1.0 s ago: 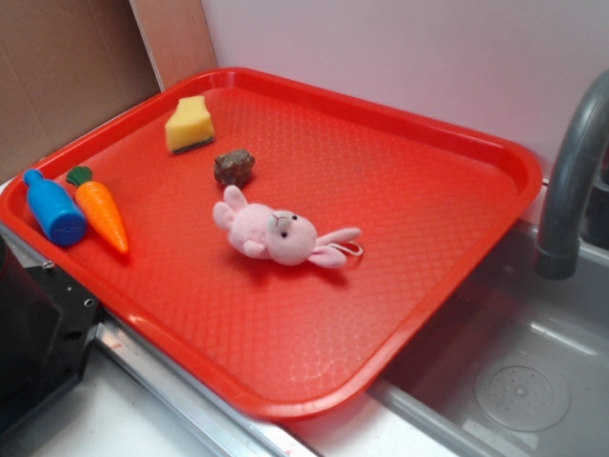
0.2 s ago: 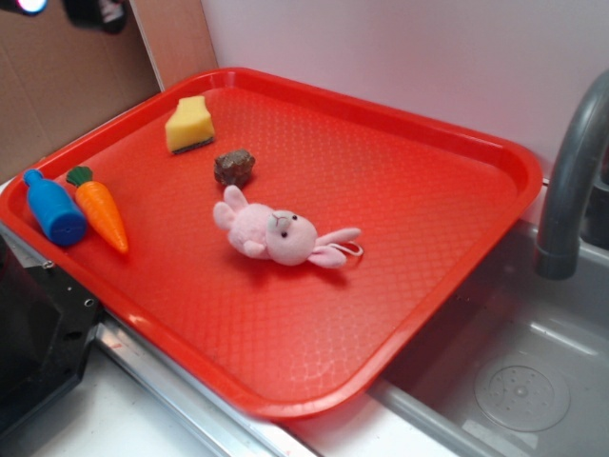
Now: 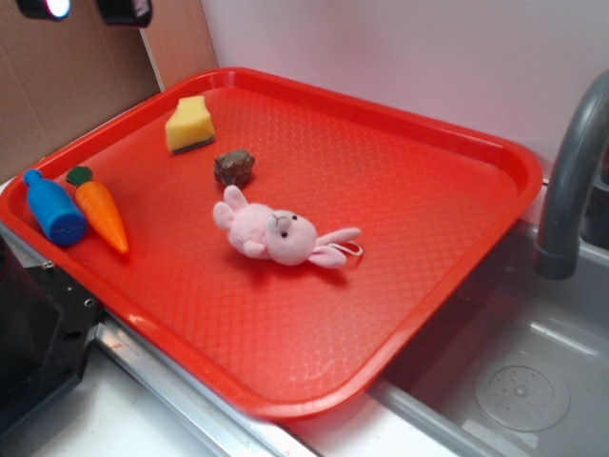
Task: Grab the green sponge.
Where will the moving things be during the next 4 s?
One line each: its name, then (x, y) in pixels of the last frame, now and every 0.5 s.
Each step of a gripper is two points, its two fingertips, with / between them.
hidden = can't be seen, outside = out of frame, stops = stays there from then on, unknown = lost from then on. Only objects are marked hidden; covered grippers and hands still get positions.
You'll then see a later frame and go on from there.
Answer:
yellow and green sponge: (189, 126) (189, 126) (189, 126) (199, 120) (214, 111) (174, 85) (150, 24) hidden hidden
robot's right gripper: (72, 19)/(138, 27) (131, 52)/(191, 41) (149, 116)/(211, 94) (178, 143)/(242, 143) (205, 129)/(256, 130) (185, 100)/(220, 103) (159, 19)/(197, 25) outside outside

